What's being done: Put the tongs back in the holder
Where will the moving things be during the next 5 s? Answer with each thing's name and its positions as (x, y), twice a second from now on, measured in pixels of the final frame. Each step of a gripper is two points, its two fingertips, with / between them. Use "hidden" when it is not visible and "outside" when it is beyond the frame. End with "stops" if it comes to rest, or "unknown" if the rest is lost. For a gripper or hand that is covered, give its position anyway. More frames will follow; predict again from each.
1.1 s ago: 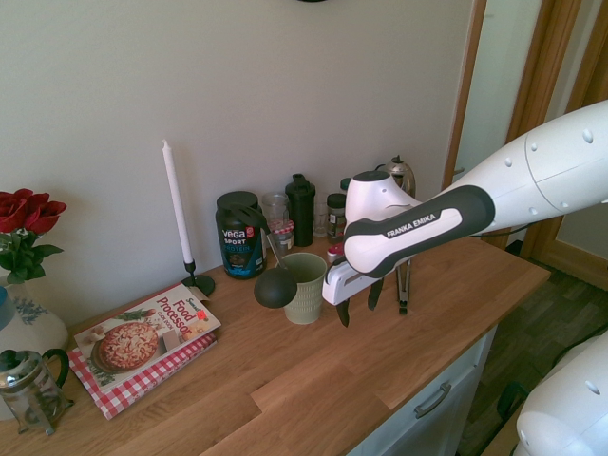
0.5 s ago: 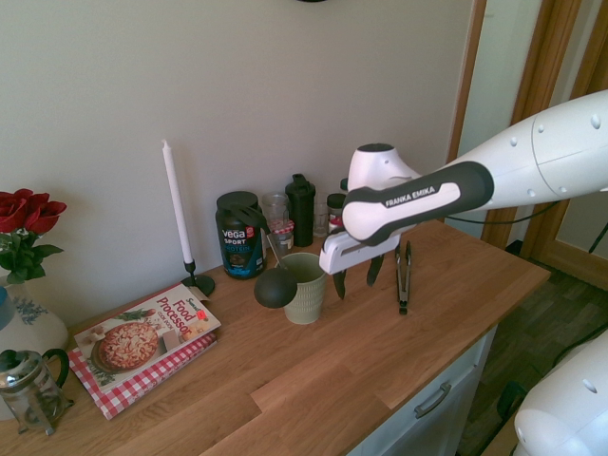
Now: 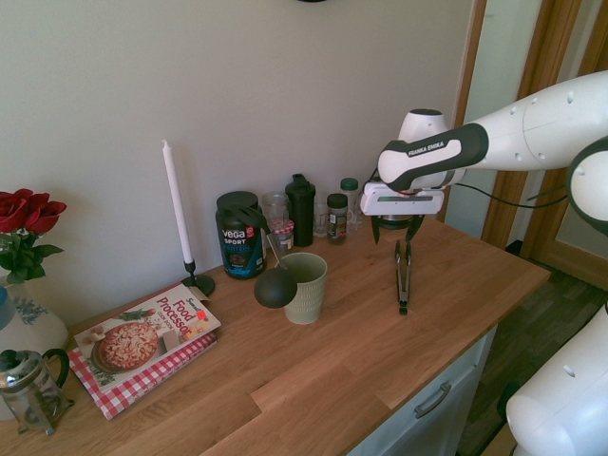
metal tongs with black tips: (403, 276) (403, 276) (403, 276) (403, 276) (400, 277) (399, 277) (399, 266) (378, 237) (334, 198) (308, 216) (299, 218)
robot gripper: (376, 243)/(408, 241) (382, 259)/(411, 260) (376, 261)/(405, 262) (380, 265)/(400, 266) (387, 268)/(397, 268) (391, 268)/(397, 268) (390, 255)/(396, 255) (367, 221)/(373, 220) (321, 177)/(328, 174) (297, 191)/(307, 188) (290, 205)/(302, 202)

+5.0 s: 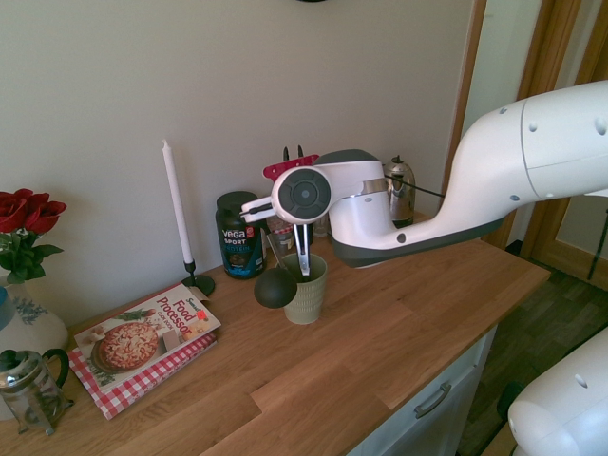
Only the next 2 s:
metal tongs with black tips: (299, 218) (301, 234) (302, 245) stops
robot gripper: (290, 205)/(302, 202) (290, 217)/(305, 214) (282, 226)/(314, 219) (293, 235)/(334, 224) (320, 244)/(355, 232)

